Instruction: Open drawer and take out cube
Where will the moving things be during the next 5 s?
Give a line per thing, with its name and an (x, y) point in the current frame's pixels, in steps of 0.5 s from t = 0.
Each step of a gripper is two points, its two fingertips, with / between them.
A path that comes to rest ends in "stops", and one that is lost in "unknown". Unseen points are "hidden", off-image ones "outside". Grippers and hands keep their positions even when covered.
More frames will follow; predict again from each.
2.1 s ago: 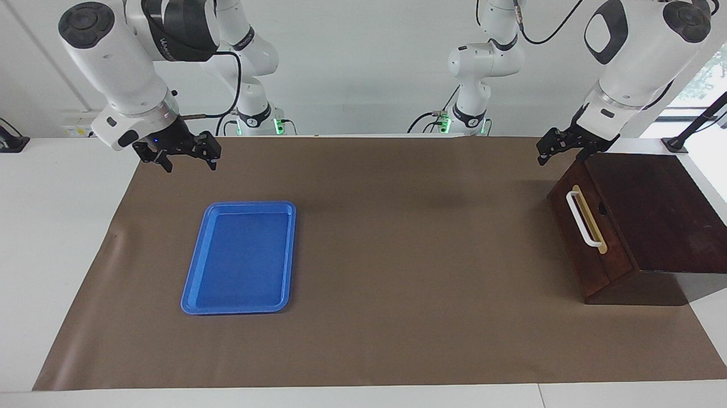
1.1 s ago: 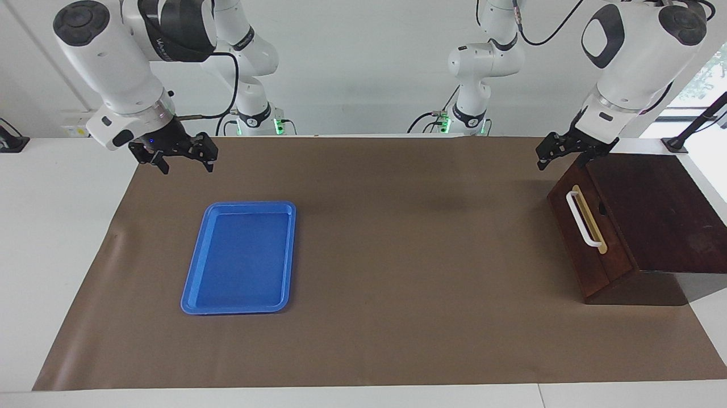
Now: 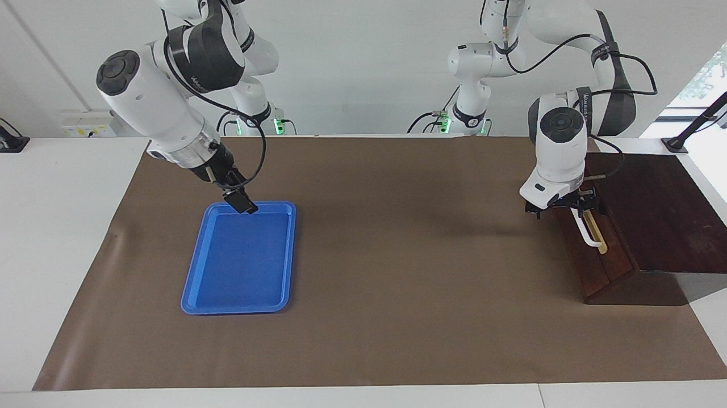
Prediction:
yellow cube: hidden hidden hidden (595, 216) (567, 217) (560, 217) stops
wooden drawer with white handle: (630, 227) (630, 227) (627, 227) (608, 227) (576, 227) (570, 227) stops
robot's left gripper: (543, 217)/(582, 215) (550, 222)/(588, 219) (541, 229)/(576, 222) (510, 233)/(543, 224) (486, 234)/(518, 222) (482, 229)/(513, 215) (523, 215)/(549, 196) (596, 217)/(596, 188) (583, 227)/(572, 197) stops
robot's right gripper: (244, 185)/(254, 211) (285, 192)/(284, 223) (299, 199)/(295, 231) (320, 203)/(324, 233) (335, 213)/(341, 243) (347, 215)/(353, 245) (362, 220)/(369, 249) (366, 229)/(373, 259) (379, 222)/(388, 250) stops

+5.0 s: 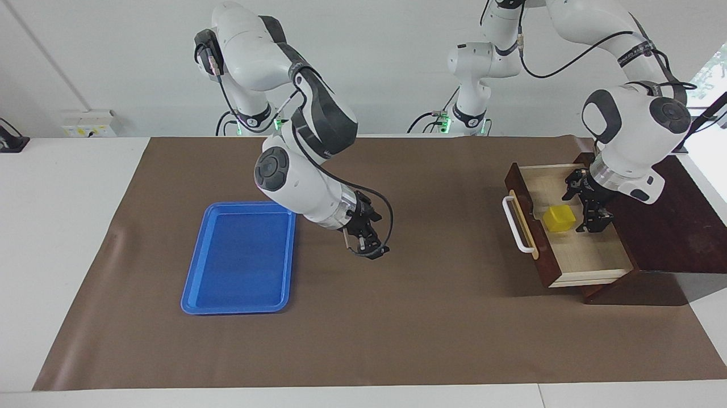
yellow cube: (559, 218) (559, 218) (562, 219) (557, 213) (522, 203) (468, 207) (430, 208) (420, 206) (411, 203) stops
robot's left gripper: (583, 230)/(568, 201) (579, 230)/(566, 206) (579, 228)/(570, 211) (581, 213)/(571, 195) (529, 210)/(517, 192) (484, 213)/(472, 196) (443, 213)/(432, 196) (427, 209)/(418, 193) stops
robot's right gripper: (379, 222)/(385, 251) (377, 225)/(383, 254) (379, 226)/(385, 255) (379, 226)/(385, 255) (377, 226)/(383, 255) (377, 226)/(383, 255) (378, 226)/(383, 255) (373, 219)/(380, 248) (367, 206)/(374, 235) (370, 202)/(375, 229) (377, 202)/(382, 229)

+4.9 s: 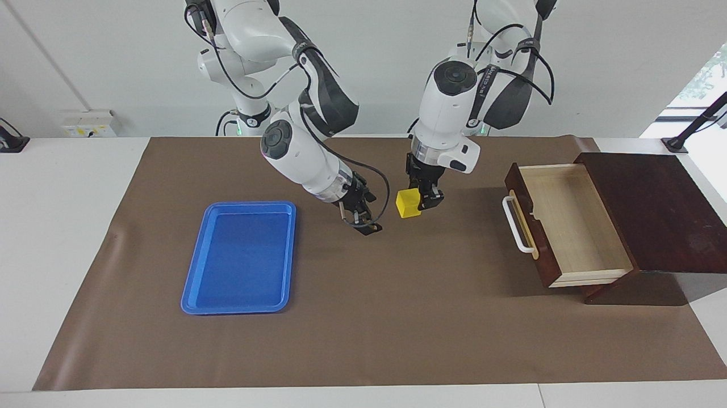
yellow cube: (409, 203) (409, 203) (409, 203) (409, 203) (409, 203) (409, 203) (409, 203) (409, 203) (409, 203) (402, 208) (309, 245)
robot's left gripper: (423, 208)/(415, 192) (423, 209)/(415, 192) (423, 208)/(414, 192) (423, 208)/(414, 192) (422, 208)/(414, 192) (422, 208)/(413, 192) (422, 208)/(413, 192) (422, 208)/(413, 192) (434, 214)/(421, 190) (500, 230)/(482, 201) (522, 233)/(507, 204)
robot's right gripper: (376, 202)/(381, 229) (378, 200)/(383, 228) (386, 196)/(394, 223) (395, 193)/(403, 219) (398, 193)/(406, 218) (402, 191)/(410, 216) (403, 194)/(410, 216) (405, 198)/(410, 214) (404, 199)/(409, 215) (391, 208)/(395, 225) (306, 244)/(304, 263)

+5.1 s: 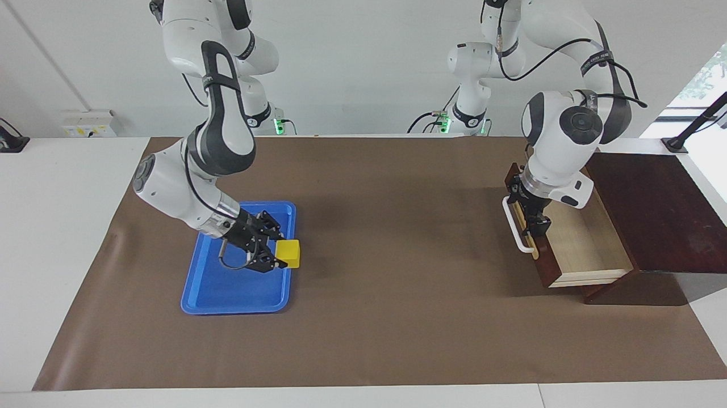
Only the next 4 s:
yellow cube: (287, 254) (268, 249) (242, 243) stops
wooden drawer with white handle: (569, 227) (587, 227) (619, 227) (630, 227) stops
robot's left gripper: (528, 234)/(514, 204) (556, 232)/(544, 202) (598, 227)/(586, 197) (601, 224)/(594, 195) (557, 193)/(576, 174) (540, 154)/(573, 149) (541, 149)/(576, 148) (546, 151)/(581, 150) (548, 153)/(584, 153)
robot's right gripper: (292, 247)/(289, 266) (253, 244)/(249, 262) (245, 237)/(242, 254) (246, 238)/(243, 254) (247, 226)/(243, 253) (226, 186)/(231, 210) (202, 164)/(227, 175) (172, 158)/(210, 155) (166, 162)/(205, 162)

